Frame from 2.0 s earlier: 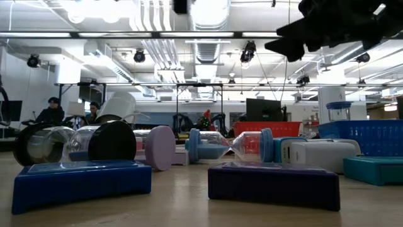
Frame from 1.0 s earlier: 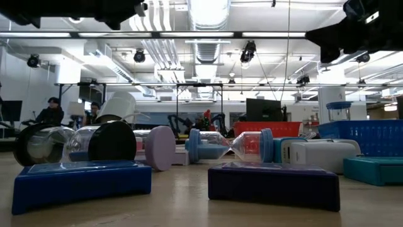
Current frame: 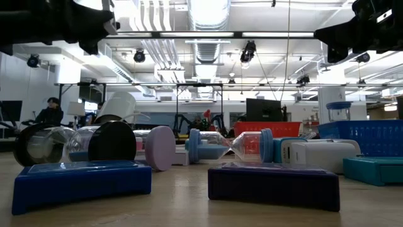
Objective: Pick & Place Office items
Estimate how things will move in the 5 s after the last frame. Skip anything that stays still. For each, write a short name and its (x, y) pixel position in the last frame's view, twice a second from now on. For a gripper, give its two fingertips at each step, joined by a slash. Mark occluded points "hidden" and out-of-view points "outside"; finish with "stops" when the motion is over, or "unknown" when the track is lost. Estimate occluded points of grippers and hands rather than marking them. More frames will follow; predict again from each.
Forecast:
small pale purple box: (110, 18) (160, 1) (232, 42) (265, 76) (265, 115) hidden hidden hidden hidden hidden hidden
robot's left gripper: (119, 24)/(114, 16) (168, 3)/outside (237, 48)/(240, 44) (263, 85)/(265, 81) (260, 120)/(261, 119) (259, 133)/(260, 132) (257, 136)/(258, 136) (253, 141)/(254, 142) (255, 140)/(257, 141) (247, 78)/(248, 74) (193, 2)/(193, 1)

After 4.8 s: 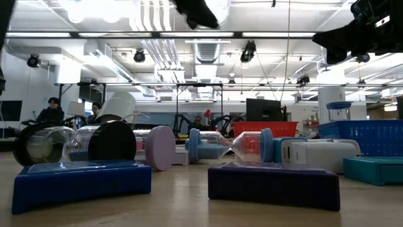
robot's left gripper: (214, 27)/(213, 23) outside (127, 5)/(127, 5) (126, 31)/(126, 31) (124, 46)/(124, 46) (123, 56)/(123, 56) (123, 53)/(123, 53) (123, 53)/(123, 53) (123, 53)/(123, 53) stops
robot's right gripper: (313, 39)/(312, 39) (313, 40)/(312, 40) (311, 40)/(311, 40) (311, 40)/(311, 40) (311, 34)/(311, 34) (311, 34)/(311, 34) (312, 26)/(312, 26) (308, 28)/(308, 28) (308, 49)/(307, 50) (343, 80)/(328, 89) (348, 132)/(327, 134)

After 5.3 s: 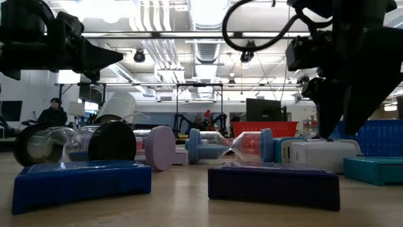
white USB charger: (338, 151) (346, 142) (367, 151) (373, 152) (374, 151) (368, 139) hidden hidden (312, 3) (327, 9) (320, 35)
robot's right gripper: (345, 134)/(323, 137) (356, 155)/(332, 152) (352, 151)/(335, 150) (373, 133)/(350, 137) (388, 163)/(356, 159) (382, 158)/(364, 157) (302, 37)/(289, 47) outside outside/(304, 6) outside/(318, 8) (315, 32)/(310, 38)

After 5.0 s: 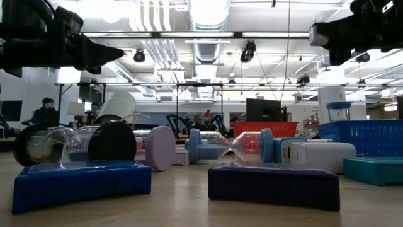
white USB charger: (320, 35) (320, 36) (316, 31) (301, 25) (284, 15) hidden hidden hidden hidden hidden hidden
robot's left gripper: (123, 52)/(123, 52) (124, 51)/(124, 51) (123, 46)/(123, 46) (138, 52)/(137, 51) (174, 30)/(171, 37) outside/(214, 11) outside outside outside outside outside
robot's right gripper: (315, 32)/(310, 38) (315, 33)/(310, 39) (313, 25)/(308, 33) (296, 27)/(291, 35) outside/(267, 9) outside outside outside outside outside outside

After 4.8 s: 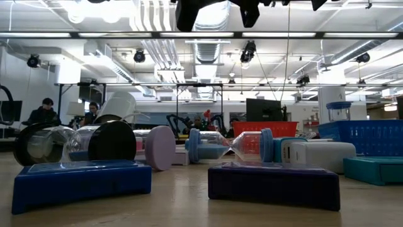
white USB charger: hidden hidden hidden hidden hidden (108, 34) (103, 38) (113, 63) hidden hidden hidden
robot's left gripper: outside outside outside (152, 9)/(151, 4) (138, 47)/(134, 42) (117, 40)/(113, 35) (109, 43)/(104, 39) (117, 68)/(115, 64) (134, 107)/(132, 106) (137, 125)/(133, 126) (134, 129)/(130, 129)
robot's right gripper: outside outside outside (314, 25)/(314, 25) (320, 22)/(320, 23) (320, 24)/(319, 25) (320, 25)/(319, 25) (315, 29)/(315, 29) (314, 32)/(313, 33) stops

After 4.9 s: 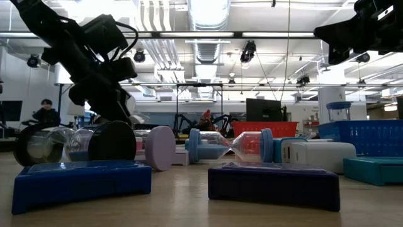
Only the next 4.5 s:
robot's left gripper: (135, 128)/(132, 128) (131, 133)/(126, 133) (132, 134)/(125, 134) (147, 72)/(144, 70) (130, 45)/(130, 45) (120, 42)/(120, 42) (116, 56)/(116, 56) (118, 62)/(118, 62) (116, 56)/(116, 56) (116, 56)/(116, 55)

